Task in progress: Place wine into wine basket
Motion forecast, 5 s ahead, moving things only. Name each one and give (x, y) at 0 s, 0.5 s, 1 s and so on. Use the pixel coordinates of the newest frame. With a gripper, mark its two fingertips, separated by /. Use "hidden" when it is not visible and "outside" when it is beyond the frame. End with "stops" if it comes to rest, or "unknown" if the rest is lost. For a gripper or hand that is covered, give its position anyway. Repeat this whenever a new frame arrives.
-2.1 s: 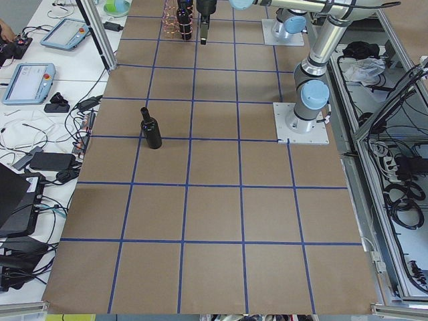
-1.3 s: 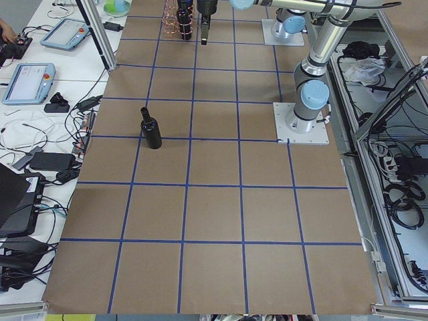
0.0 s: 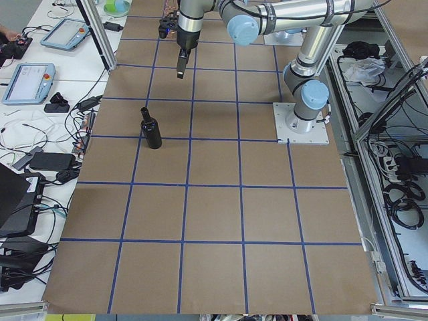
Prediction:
dark wine bottle: (151, 130) (151, 130) (151, 130) (151, 130) (151, 130) (151, 130) (151, 128) (152, 122) (174, 92) (195, 66) (203, 58)
robot's left gripper: (183, 75)/(187, 61) (161, 102)/(164, 87) (148, 114)/(151, 98) (141, 120)/(144, 105) (142, 121)/(146, 107) (144, 120)/(146, 111) (144, 118)/(145, 112) (148, 101)/(149, 95) (173, 69)/(173, 63) (194, 47)/(193, 43) (203, 42)/(201, 38)

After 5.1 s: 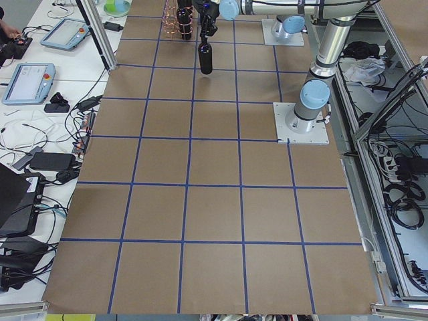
robot's left gripper: (204, 42)/(201, 38) (203, 44)/(200, 40) (203, 45)/(200, 41) (204, 45)/(201, 41) (206, 45)/(199, 36) (200, 41)/(193, 30) (192, 49)/(188, 36) (200, 56)/(198, 41) (207, 53)/(208, 39) (208, 53)/(209, 39) (208, 45)/(209, 30)
robot's right gripper: outside outside outside outside outside outside outside outside (202, 9)/outside (207, 24)/(204, 14) (208, 35)/(205, 25)

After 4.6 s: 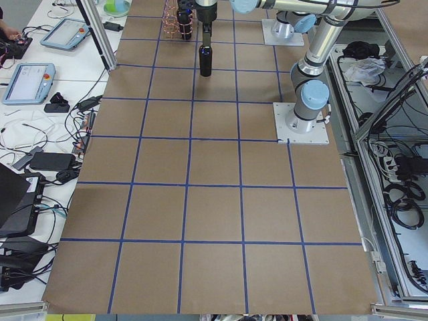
dark wine bottle: (205, 59) (205, 59) (205, 59) (205, 59) (205, 59) (205, 59) (205, 59) (205, 59) (205, 58) (204, 46) (202, 31)
robot's right gripper: (208, 26)/(205, 16) (207, 36)/(205, 26) (204, 41)/(202, 31) (204, 46)/(202, 37) (205, 46)/(203, 38) (205, 46)/(203, 38) (205, 46)/(204, 40) (205, 46)/(204, 42) (204, 44)/(203, 40) (203, 37)/(202, 34) (200, 16)/(199, 13)

